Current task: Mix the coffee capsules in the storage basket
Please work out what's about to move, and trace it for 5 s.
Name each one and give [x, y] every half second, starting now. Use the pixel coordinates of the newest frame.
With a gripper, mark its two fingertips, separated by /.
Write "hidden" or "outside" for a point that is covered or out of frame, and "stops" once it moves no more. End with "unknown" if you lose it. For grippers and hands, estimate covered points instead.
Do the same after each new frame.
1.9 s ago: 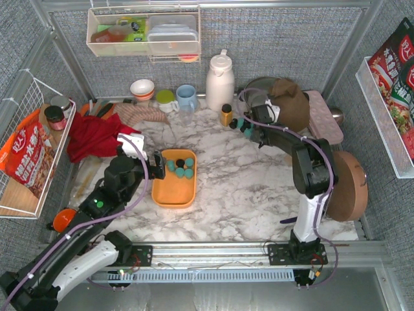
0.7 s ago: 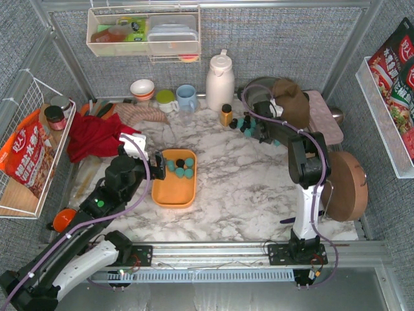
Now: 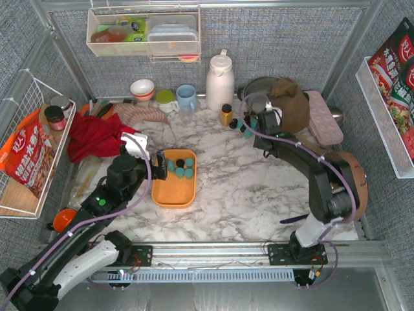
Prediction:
teal coffee capsule: hidden [240, 154] [230, 164] [229, 169] hidden hidden hidden hidden hidden hidden hidden
robot's left gripper: [144, 155]/[168, 159] [162, 149]/[184, 152] [194, 148]/[214, 152] [216, 155]/[232, 161] [223, 161]/[236, 166] [226, 164]/[234, 167] [192, 162]/[201, 163] [175, 177]/[184, 178] [181, 176]/[191, 176] [182, 179]/[193, 178] [183, 175]/[194, 174]
robot's right gripper: [258, 142]/[264, 142] [241, 154]/[246, 151] [228, 171]/[231, 166] [226, 172]/[229, 167] [227, 172]/[230, 166] [227, 172]/[231, 164] [226, 174]/[236, 159] stops

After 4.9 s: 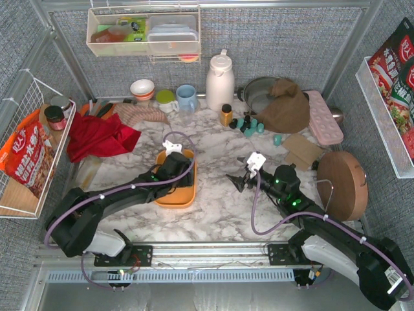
teal coffee capsule: [277, 140] [277, 140] [277, 140] [277, 140] [277, 140] [277, 140] [276, 140] hidden [243, 144] [235, 152] [230, 158]
robot's left gripper: [182, 178]/[194, 177] [172, 159]/[188, 158] [149, 147]/[174, 150] [141, 152]/[166, 156] [140, 152]/[165, 156] [141, 152]/[165, 157] [140, 153]/[165, 157] [140, 153]/[165, 157] [143, 152]/[168, 156] [174, 147]/[194, 152] [206, 152]/[224, 159]
robot's right gripper: [226, 174]/[237, 159] [231, 161]/[245, 149] [266, 142]/[282, 145] [271, 136]/[282, 138] [270, 139]/[279, 141] [273, 138]/[280, 139] [271, 140]/[278, 141] [271, 142]/[276, 142] [246, 144]/[251, 142] [232, 162]/[235, 158] [229, 165]/[233, 160]

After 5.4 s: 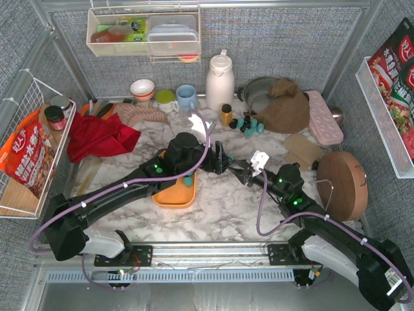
teal coffee capsule: [230, 159] hidden hidden hidden hidden hidden hidden hidden hidden [178, 180] [178, 180]
robot's left gripper: [217, 155]/[233, 160] [225, 157]/[235, 161] [223, 155]/[231, 158] [186, 153]/[196, 154] [171, 170]/[180, 170] [172, 175]/[181, 175] [173, 176]/[181, 175] [174, 177]/[183, 176] [173, 176]/[184, 175] [161, 158]/[182, 156] [142, 153]/[166, 155]
robot's right gripper: [229, 166]/[232, 161] [228, 167]/[231, 162] [227, 169]/[234, 158] [230, 166]/[241, 153] [233, 163]/[245, 151] [233, 164]/[245, 152] [233, 164]/[245, 152] [233, 164]/[245, 152] [233, 164]/[245, 152] [242, 148]/[257, 142] [254, 133]/[265, 130]

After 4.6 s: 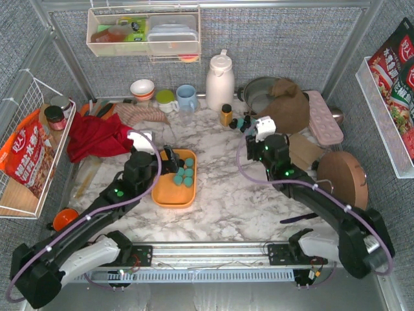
teal coffee capsule: hidden [260, 128] [260, 128] [260, 128] [258, 127] [258, 127] [261, 129] hidden [268, 135] [268, 135] hidden
robot's left gripper: [156, 155]/[178, 154] [139, 155]/[164, 159] [135, 156]/[160, 159] stops
robot's right gripper: [247, 143]/[259, 139] [258, 126]/[270, 124] [255, 128]/[266, 126] [258, 130]/[262, 129] [253, 135]/[259, 133] [254, 118]/[261, 116] [262, 130]/[270, 128] [258, 139]/[264, 138] [269, 126]/[276, 126] [271, 130]/[274, 130] [270, 139]/[273, 139]

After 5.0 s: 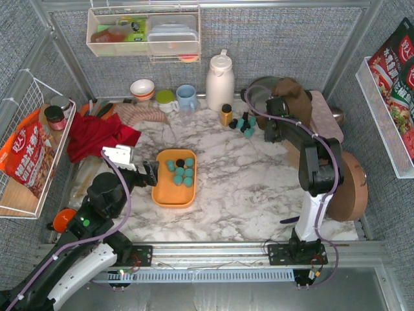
teal coffee capsule: hidden [272, 144] [272, 143] [271, 144] [267, 147] [263, 152] [263, 152] hidden hidden [225, 163] [225, 165]
robot's left gripper: [134, 157]/[159, 161] [134, 157]/[158, 161] [134, 157]/[159, 161] [133, 157]/[158, 161] [133, 157]/[158, 161] [132, 157]/[157, 161] [133, 157]/[158, 161] [134, 157]/[158, 161] [137, 157]/[161, 161] [175, 153]/[195, 158] [206, 153]/[222, 160]
robot's right gripper: [270, 139]/[272, 139] [267, 139]/[275, 139] [267, 139]/[276, 140] [266, 139]/[274, 140] [261, 145]/[268, 145] [256, 152]/[266, 151] [256, 155]/[265, 153] [257, 156]/[263, 155] [245, 152]/[250, 150] [225, 167]/[228, 161] [223, 169]/[226, 162]

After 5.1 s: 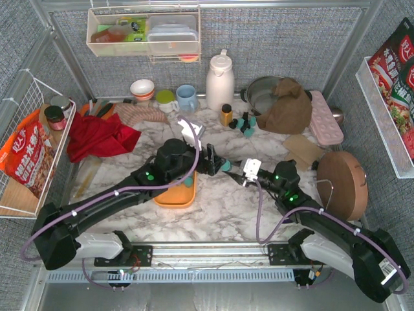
teal coffee capsule: [225, 166] hidden hidden hidden hidden hidden hidden [186, 195] stops
robot's left gripper: [210, 152]/[226, 159] [221, 158]/[233, 165] [224, 164]/[232, 167] [194, 162]/[204, 164] [183, 184]/[193, 186] [181, 191]/[192, 192] [181, 183]/[193, 183] [158, 160]/[181, 163] [149, 157]/[173, 165] [140, 157]/[165, 164] [140, 158]/[165, 164]
robot's right gripper: [223, 169]/[226, 162] [223, 171]/[226, 164] [224, 171]/[227, 164] [223, 172]/[230, 157] [225, 169]/[232, 155] [225, 170]/[232, 155] [225, 169]/[232, 155] [240, 138]/[253, 133] [254, 123]/[264, 116] [251, 133]/[261, 135] [247, 127]/[257, 132]

